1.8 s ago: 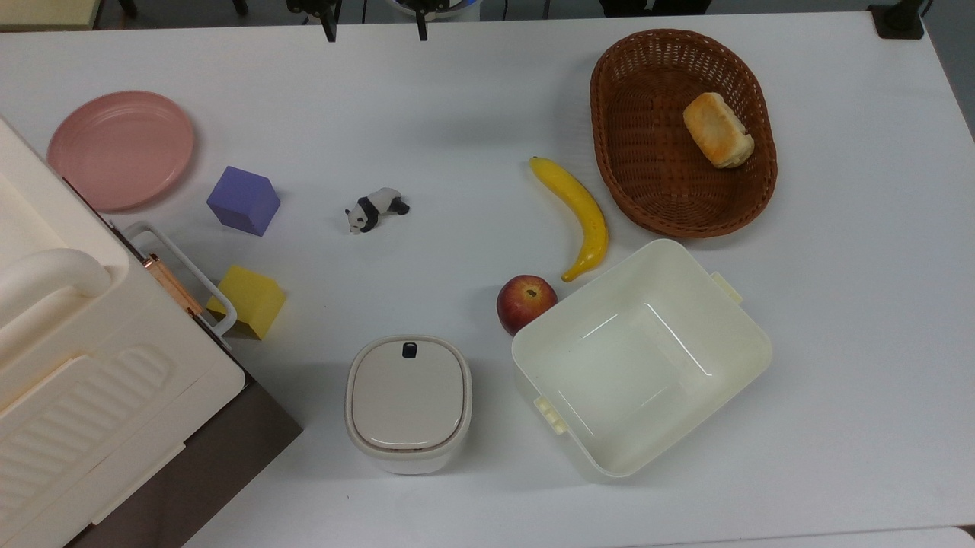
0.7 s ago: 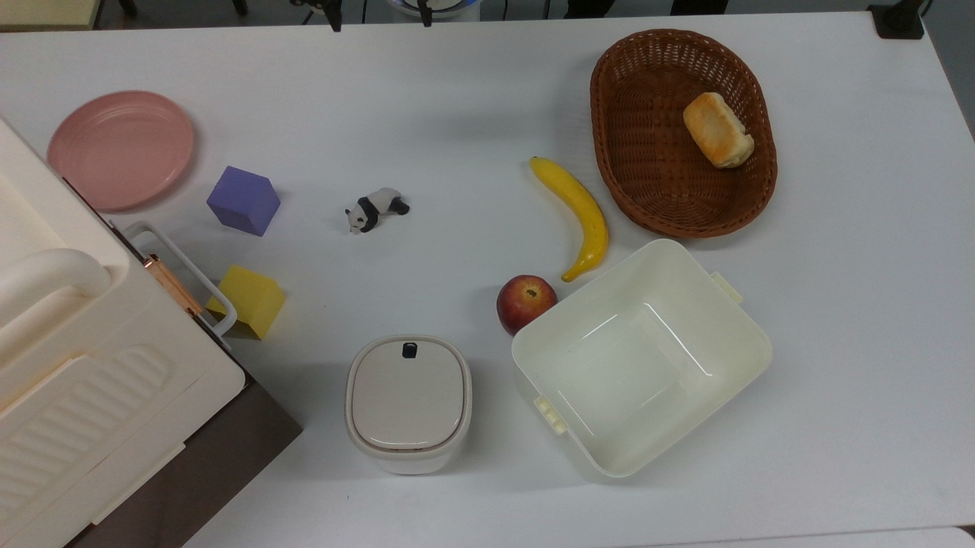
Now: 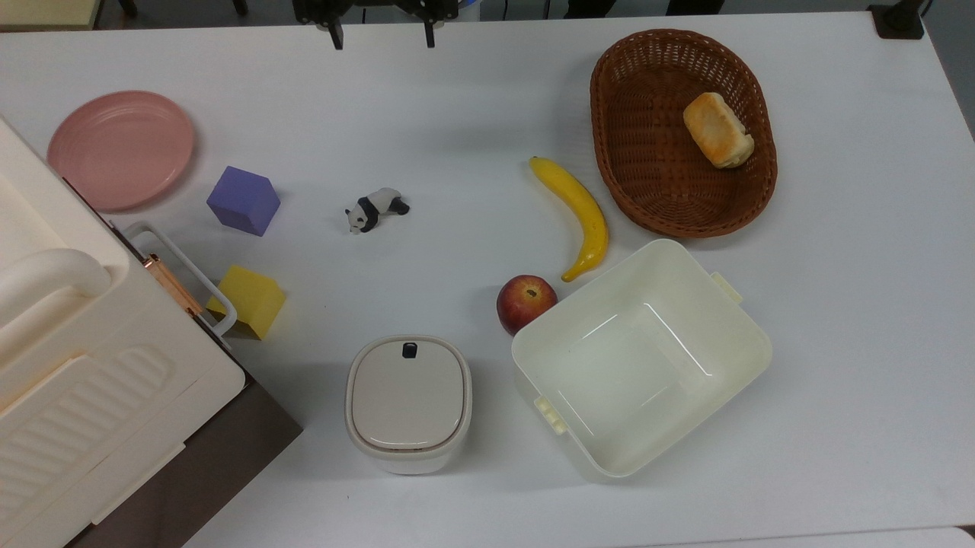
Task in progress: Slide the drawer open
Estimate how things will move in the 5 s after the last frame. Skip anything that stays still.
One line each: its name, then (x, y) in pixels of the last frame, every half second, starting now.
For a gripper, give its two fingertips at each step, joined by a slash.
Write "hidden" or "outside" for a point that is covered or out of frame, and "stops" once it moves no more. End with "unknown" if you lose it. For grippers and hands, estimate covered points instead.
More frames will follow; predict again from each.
gripper: (344, 44)/(427, 42) (332, 83)/(415, 80) (262, 139)/(347, 119) (233, 237)/(315, 218) (214, 256)/(296, 238) (185, 266)/(267, 250) (181, 267)/(263, 252) (188, 276)/(267, 259) (194, 284)/(269, 262) (187, 284)/(264, 262) (185, 284)/(263, 262)

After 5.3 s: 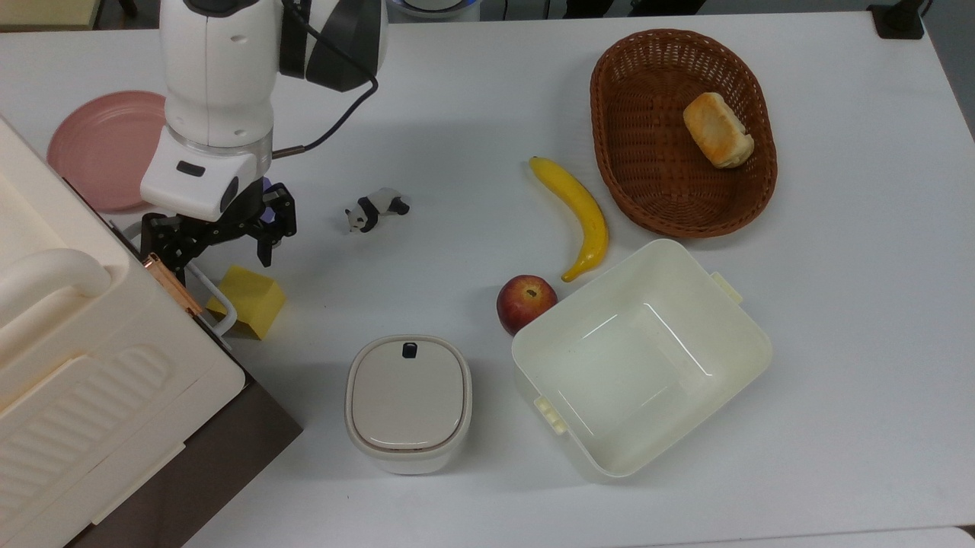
wooden drawer with white handle: (94, 335) (94, 335) (99, 332) (102, 330) (106, 327) (108, 326) (110, 324) (119, 317) (137, 304) (160, 292) (176, 283)
gripper: (183, 284)/(261, 263) (185, 285)/(258, 265) (200, 286)/(239, 276) (205, 286)/(233, 278) (210, 285)/(228, 280) (214, 286)/(230, 281) (217, 285)/(231, 281) (227, 278)/(241, 273) (246, 265)/(259, 261) (271, 251)/(282, 247) (291, 242)/(301, 238)

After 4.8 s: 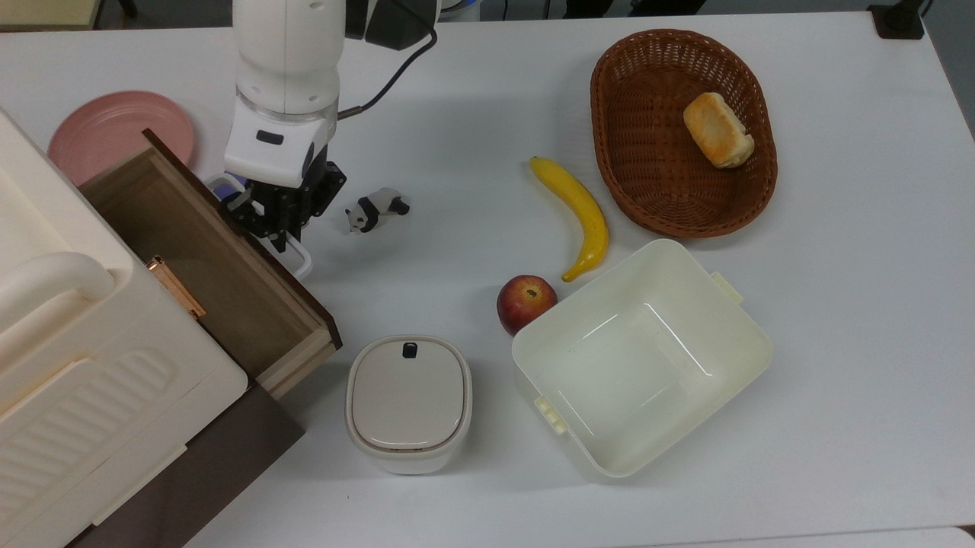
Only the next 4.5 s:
wooden drawer with white handle: (171, 286) (183, 279) (187, 276) stops
gripper: (280, 247)/(291, 243) (296, 239)/(306, 235) (296, 239)/(306, 234) (308, 244)/(345, 230) (304, 237)/(358, 218) (324, 154)/(396, 133) (384, 102)/(466, 106) (348, 64)/(430, 76) (348, 61)/(430, 69) (349, 60)/(432, 67)

